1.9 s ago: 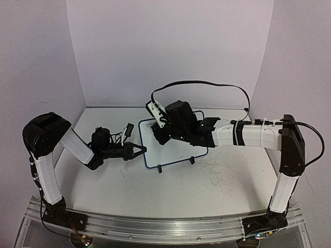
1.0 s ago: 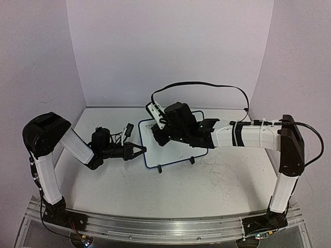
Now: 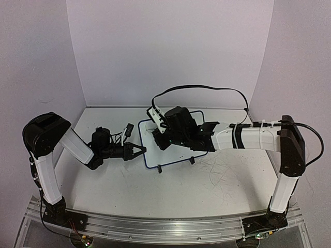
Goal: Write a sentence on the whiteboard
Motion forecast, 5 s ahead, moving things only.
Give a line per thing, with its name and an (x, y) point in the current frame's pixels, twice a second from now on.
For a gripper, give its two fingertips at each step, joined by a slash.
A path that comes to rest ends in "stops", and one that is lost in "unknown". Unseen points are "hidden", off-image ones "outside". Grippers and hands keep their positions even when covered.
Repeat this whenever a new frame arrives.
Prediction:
marker pen: (156, 133) (156, 131) (157, 128) (157, 130) (159, 133) (161, 136) (161, 133) (161, 126) (166, 129) (165, 135) (165, 133)
right gripper: (154, 130)/(152, 133) (154, 129)/(152, 131) (154, 125)/(153, 128) (155, 127)/(153, 129) (157, 131)/(155, 133) (159, 133)/(157, 136) (159, 130)/(157, 133) (159, 123)/(157, 126) (164, 126)/(162, 129) (162, 132)/(160, 135) (162, 131)/(160, 133)

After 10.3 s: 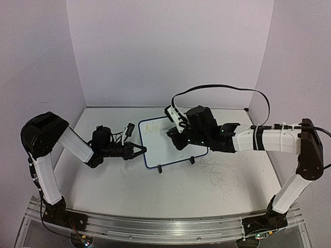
marker pen: (171, 134) (171, 133) (172, 131) (171, 130) (169, 128) (169, 127) (169, 128) (170, 131) (171, 134) (173, 130) (173, 128)
right gripper: (169, 131)/(167, 134) (169, 130)/(167, 133) (170, 128)/(168, 131) (168, 127)/(166, 130) (167, 125)/(165, 128) (167, 125)/(165, 127) (167, 125)/(164, 128) (168, 128)/(166, 131) (169, 131)/(167, 134) (170, 128)/(168, 130) (171, 126)/(169, 128)

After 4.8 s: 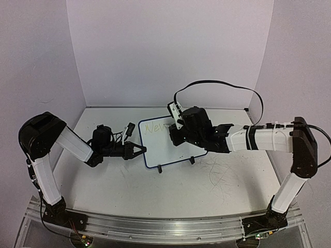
marker pen: (173, 128) (174, 128) (176, 132) (177, 131) (179, 126) (184, 120) (184, 126) (186, 126) stops
right gripper: (171, 126)/(169, 128) (171, 126)/(169, 128) (173, 130)/(172, 132) (174, 129)/(172, 131) (177, 124)/(175, 126) (182, 117)/(180, 120) (182, 123)/(180, 126) (184, 123)/(182, 126) stops

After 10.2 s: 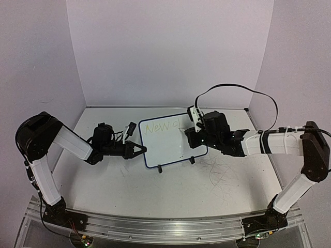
marker pen: (188, 132) (188, 129) (189, 126) (190, 125) (191, 128) (192, 128) (193, 126) (194, 125) (194, 126) (195, 126) (194, 124)
right gripper: (187, 130)/(185, 132) (187, 127)/(185, 129) (187, 123)/(185, 126) (188, 122)/(186, 125) (189, 125)/(187, 128) (190, 125)/(188, 128) (191, 123)/(189, 126) (192, 122)/(190, 125) (193, 123)/(191, 126) (194, 123)/(192, 126) (192, 121)/(190, 124)

